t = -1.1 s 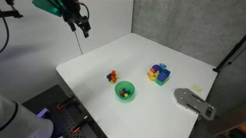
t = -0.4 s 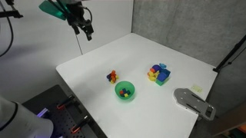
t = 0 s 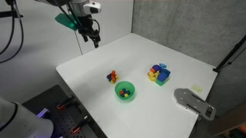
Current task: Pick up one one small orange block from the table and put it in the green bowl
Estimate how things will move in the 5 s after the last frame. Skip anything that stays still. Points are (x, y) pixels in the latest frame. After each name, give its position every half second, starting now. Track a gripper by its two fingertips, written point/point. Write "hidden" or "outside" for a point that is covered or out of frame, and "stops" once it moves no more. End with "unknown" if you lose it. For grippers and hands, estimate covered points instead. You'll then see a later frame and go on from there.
small orange block: (114, 79) (114, 79) (114, 79) (114, 79) (114, 79) (114, 79) (114, 79) (114, 78) (117, 75) (121, 72) (125, 80)
gripper: (96, 48)/(87, 42) (103, 56)/(95, 51) (109, 66)/(101, 61) (113, 76)/(106, 71) (114, 81)/(108, 76) (116, 82)/(110, 77) (117, 82)/(111, 77) (115, 82)/(112, 79) (118, 77)/(115, 75) (123, 73)/(120, 71) (128, 73)/(124, 70)

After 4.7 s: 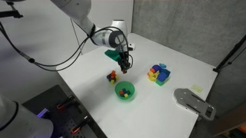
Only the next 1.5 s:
small orange block: (124, 72) (125, 88) (126, 91) (126, 91)
gripper: (126, 73)/(123, 71) (130, 71)/(124, 66) (128, 61)/(120, 56) (116, 51)/(107, 46)

